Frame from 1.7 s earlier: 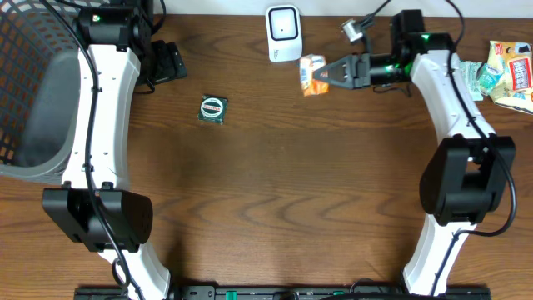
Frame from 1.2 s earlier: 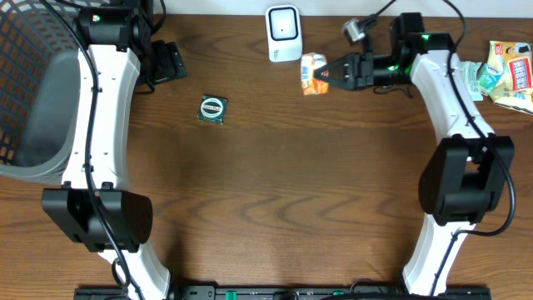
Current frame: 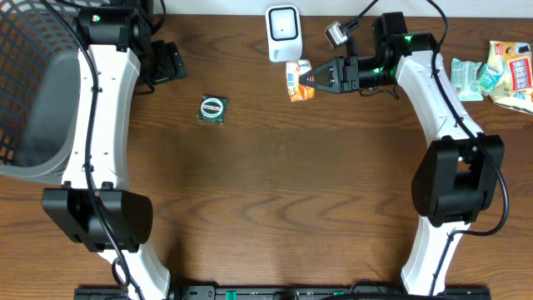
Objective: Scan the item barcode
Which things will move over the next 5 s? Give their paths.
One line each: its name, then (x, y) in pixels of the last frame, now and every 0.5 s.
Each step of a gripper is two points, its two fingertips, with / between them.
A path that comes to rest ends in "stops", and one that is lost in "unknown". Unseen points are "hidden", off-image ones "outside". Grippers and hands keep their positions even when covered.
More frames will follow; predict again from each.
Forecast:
small orange packet: (299, 80) (300, 93) hidden hidden hidden hidden hidden hidden hidden (508, 78) (509, 77)
right gripper: (298, 79)/(301, 82) (295, 95)/(305, 89) (295, 62)/(307, 54) (288, 22)/(299, 15) (278, 23)/(291, 16) (278, 21)/(291, 16) (345, 34)/(358, 31) (455, 57)/(470, 58) (495, 66)/(517, 68) (488, 64)/(521, 68) (388, 33)/(401, 39)

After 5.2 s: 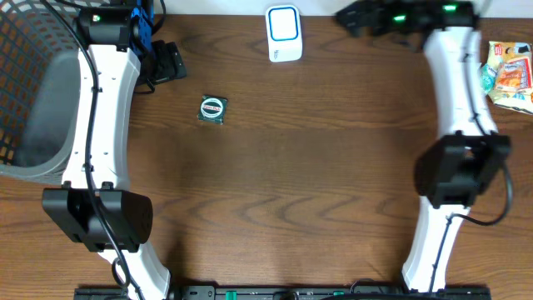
dark green square box with white ring: (212, 109) hidden hidden hidden hidden (289, 105) (289, 105) (289, 105) (289, 105) (289, 105) (298, 112)
right gripper: (338, 18)/(341, 24) (296, 52)/(310, 53) (254, 86)/(278, 82) (228, 113)/(259, 104) (264, 115)/(291, 105) (280, 106)/(305, 97) (269, 79)/(304, 79) (273, 96)/(304, 103) (277, 102)/(307, 98) (265, 85)/(301, 80) (269, 100)/(304, 95)

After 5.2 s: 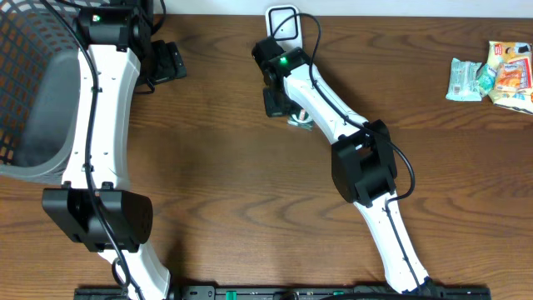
dark green square box with white ring: (302, 116) (318, 119) (321, 118) (321, 118) (320, 120) (319, 122) (319, 123) (307, 119) (292, 97) (294, 76) (288, 72)
right gripper: (273, 110)/(306, 104) (298, 111)/(329, 100) (305, 96)/(337, 83) (305, 115)/(333, 97) (305, 121)/(332, 104) (303, 122)/(331, 106) (306, 125)/(330, 110) (296, 117)/(314, 109) (283, 85)/(292, 87) (286, 59)/(291, 65) (280, 57)/(284, 62)

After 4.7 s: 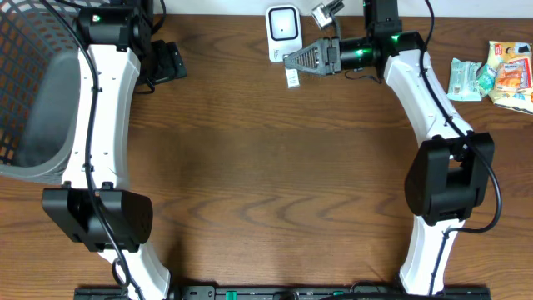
dark green square box with white ring: (291, 74) (286, 70) (286, 70) (283, 72) (278, 75) (293, 103) (313, 128) (320, 133) stops
right gripper: (283, 60)/(287, 64) (278, 56)/(282, 60) (278, 56)/(282, 60) (275, 58)/(279, 62) (269, 62)/(274, 65) (282, 96)/(296, 93) (298, 126)/(326, 116) (296, 119)/(339, 113) (296, 112)/(339, 116) (301, 115)/(335, 128) (306, 118)/(331, 140)

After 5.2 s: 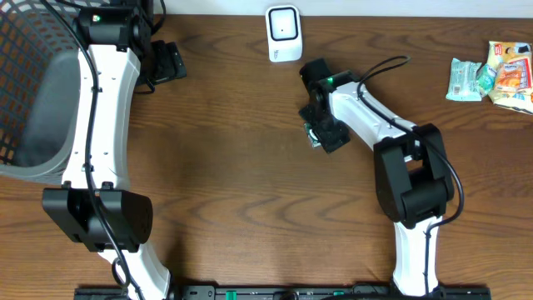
dark green square box with white ring: (320, 133) (321, 134) (321, 136) (321, 129) (319, 123) (317, 118) (315, 105) (312, 93) (309, 88) (306, 87) (302, 86)
right gripper: (308, 119)/(330, 145) (309, 123)/(331, 144) (310, 127)/(331, 143) (308, 121)/(333, 133) (306, 116)/(331, 125) (304, 112)/(330, 116) (302, 101)/(327, 105) (300, 89)/(325, 94) (296, 84)/(323, 87) (291, 82)/(323, 83) (287, 80)/(322, 80)

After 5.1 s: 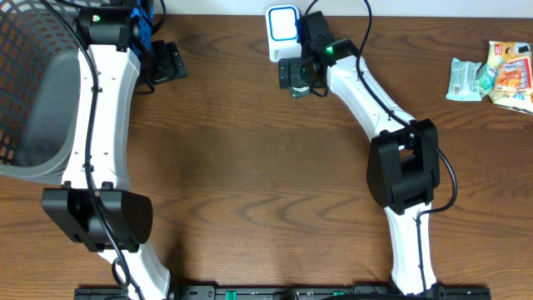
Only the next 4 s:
dark green square box with white ring: (301, 86) hidden hidden hidden hidden (307, 88) hidden hidden (321, 93)
right gripper: (286, 79)/(321, 79) (279, 79)/(313, 85) (273, 78)/(305, 90) (296, 107)/(324, 116) (290, 92)/(320, 103) (279, 74)/(312, 88) (280, 87)/(311, 96) (292, 84)/(323, 95) (304, 81)/(335, 94)

